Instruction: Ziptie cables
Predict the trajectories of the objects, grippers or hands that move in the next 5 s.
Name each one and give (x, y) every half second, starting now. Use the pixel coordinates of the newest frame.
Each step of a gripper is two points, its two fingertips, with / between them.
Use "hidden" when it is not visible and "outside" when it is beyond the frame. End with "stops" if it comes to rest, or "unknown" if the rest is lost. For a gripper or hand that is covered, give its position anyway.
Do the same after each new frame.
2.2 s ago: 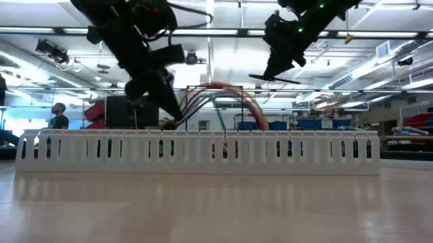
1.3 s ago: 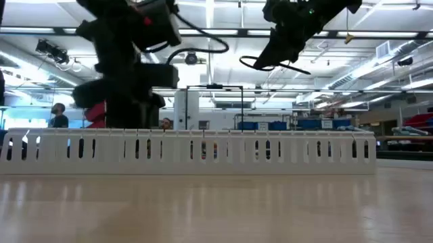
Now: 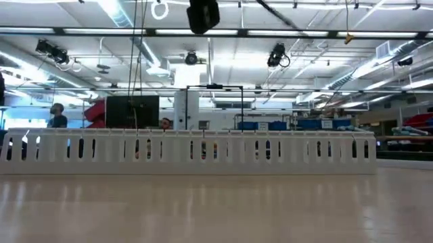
black zip tie: (269, 9) (277, 23) (294, 20) (277, 18) (265, 26) (247, 28) (231, 14) (178, 41) (147, 57) (167, 44) (184, 36)
left gripper: outside (234, 0)/(231, 0) (246, 7)/(243, 8) (249, 7)/(244, 10) (250, 3)/(247, 6) (248, 0)/(246, 3) (234, 9)/(232, 13) (179, 42)/(176, 46) (143, 73)/(140, 78) (165, 58)/(162, 63) (185, 47)/(182, 51)
right gripper: (258, 0)/(262, 0) (258, 5)/(260, 8) (267, 3)/(269, 7) (248, 7)/(251, 11) (246, 7)/(249, 11) (246, 4)/(247, 9) (243, 6)/(246, 10) (232, 29)/(237, 43) (188, 32)/(189, 54) (188, 19)/(188, 37) (187, 12)/(188, 26)

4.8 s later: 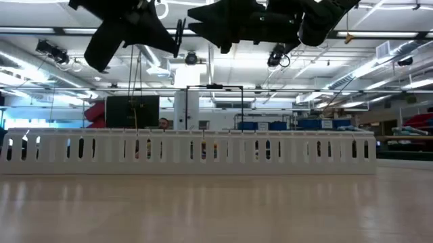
black zip tie: (179, 36) (186, 35) (187, 35) (188, 38) (190, 45) (192, 52) (192, 56) (189, 55) (165, 64) (162, 67) (163, 68)
left gripper: (178, 49)/(176, 54) (188, 45)/(185, 50) (188, 45)/(186, 50) (183, 43)/(180, 48) (169, 37)/(166, 42) (154, 31)/(151, 36) (141, 25)/(138, 30) (129, 17)/(128, 25) (145, 44)/(144, 53) (159, 49)/(158, 58) (169, 53)/(169, 60)
right gripper: (187, 12)/(188, 26) (188, 14)/(188, 28) (188, 19)/(188, 30) (188, 24)/(188, 30) (188, 28)/(189, 33) (189, 33)/(190, 37) (189, 34)/(190, 38) (187, 30)/(188, 34) (168, 39)/(169, 43) (164, 42)/(165, 46) (164, 44)/(165, 48)

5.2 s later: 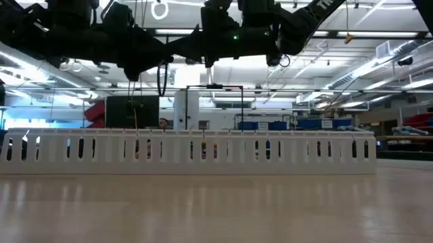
black zip tie: (164, 69) (167, 72) (171, 68) (172, 65) (172, 65) (170, 69) (158, 74) (144, 80) (129, 85) stops
left gripper: (173, 55)/(173, 61) (173, 56)/(173, 62) (174, 51)/(173, 57) (174, 51)/(173, 56) (173, 52)/(173, 57) (172, 55)/(171, 60) (162, 59)/(161, 64) (150, 64)/(148, 68) (137, 68)/(136, 73) stops
right gripper: (164, 45)/(165, 49) (166, 46)/(167, 50) (169, 43)/(169, 47) (169, 43)/(170, 47) (171, 43)/(172, 49) (175, 45)/(178, 55) (173, 72)/(180, 82) (170, 106)/(180, 113) (167, 140)/(181, 144) (177, 148)/(184, 150) (185, 145)/(189, 147)

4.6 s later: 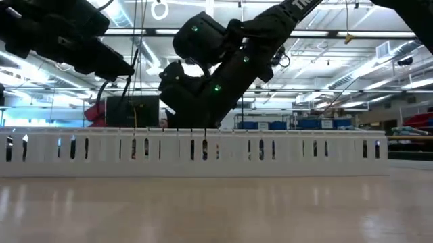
white slotted cable duct: (190, 153) (193, 153) (219, 153) (231, 153) stops
bundle of coloured cables: (206, 149) (208, 147) (207, 132) (202, 123) (197, 123) (192, 124) (188, 127) (184, 131) (186, 139) (188, 146) (188, 146)
black zip tie: (127, 86) (127, 86) (127, 87) (133, 88) (142, 92) (151, 96) (156, 104) (157, 114) (158, 118) (159, 123) (160, 127)
black zip tie: (321, 114) (323, 115) (331, 127) (335, 131) (335, 131) (334, 131) (333, 130) (331, 127) (328, 122) (326, 118) (326, 118)
left gripper: (135, 69)/(133, 74) (135, 69)/(133, 74) (135, 69)/(134, 74) (140, 70)/(138, 75) (148, 73)/(147, 78) (158, 78)/(156, 83) (163, 86)/(161, 91) (164, 98)/(161, 102) (162, 100)/(160, 105) (163, 104)/(160, 109) (167, 110)/(164, 115)
right gripper: (179, 148)/(185, 150) (186, 144)/(190, 146) (186, 118)/(190, 121) (179, 103)/(183, 107) (172, 102)/(176, 105) (168, 104)/(171, 107) (163, 108)/(166, 111) (158, 111)/(162, 115) (159, 107)/(164, 112) stops

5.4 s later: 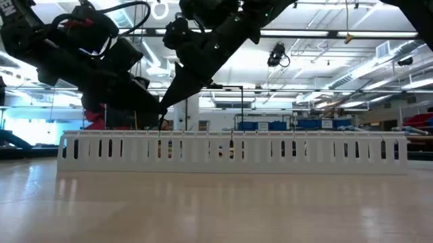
black zip tie: (160, 127) (160, 127) (160, 127) (161, 127) (162, 126) (163, 126) (162, 124) (160, 123) (159, 121) (161, 115) (162, 109)
left gripper: (167, 110)/(164, 115) (168, 111)/(165, 115) (169, 111)/(166, 115) (169, 111)/(167, 115) (171, 105)/(169, 109) (168, 100)/(165, 104) (167, 101)/(165, 105) (169, 103)/(166, 108) stops
right gripper: (160, 106)/(164, 109) (162, 107)/(166, 110) (165, 108)/(168, 111) (167, 106)/(171, 109) (168, 101)/(171, 104) (169, 101)/(173, 103) (168, 99)/(171, 102) (165, 97)/(169, 100) (163, 95)/(166, 99) (164, 82)/(168, 85) (170, 69)/(174, 72)

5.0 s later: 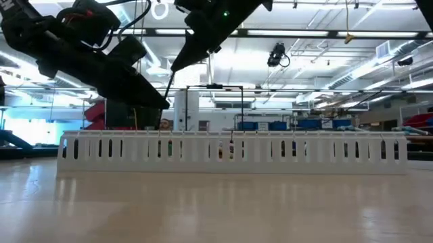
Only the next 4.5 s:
bundle of coloured cables: (187, 142) (185, 140) (183, 136) (180, 138) (179, 139) (179, 140) (175, 141) (169, 136) (158, 120) (153, 116)
black zip tie: (162, 109) (164, 104) (166, 93) (166, 94) (167, 94) (167, 94) (160, 98) (152, 92) (138, 54) (133, 41)
black zip tie: (328, 120) (325, 116) (323, 115) (312, 107) (305, 104) (298, 102) (295, 106) (285, 115) (260, 112) (253, 118)
left gripper: (170, 105)/(168, 109) (166, 111)/(164, 115) (165, 112)/(162, 117) (160, 120)/(157, 124) (159, 122)/(156, 126) (158, 123)/(156, 127) (150, 129)/(146, 132) (150, 116)/(146, 120) (135, 81)/(132, 85) (129, 71)/(126, 75)
right gripper: (170, 69)/(174, 72) (176, 64)/(180, 68) (182, 43)/(186, 46) (183, 45)/(187, 48) (185, 46)/(189, 49) (186, 47)/(190, 50) (199, 39)/(216, 52) (233, 50)/(240, 54) (256, 86)/(260, 87) (260, 131)/(265, 132)

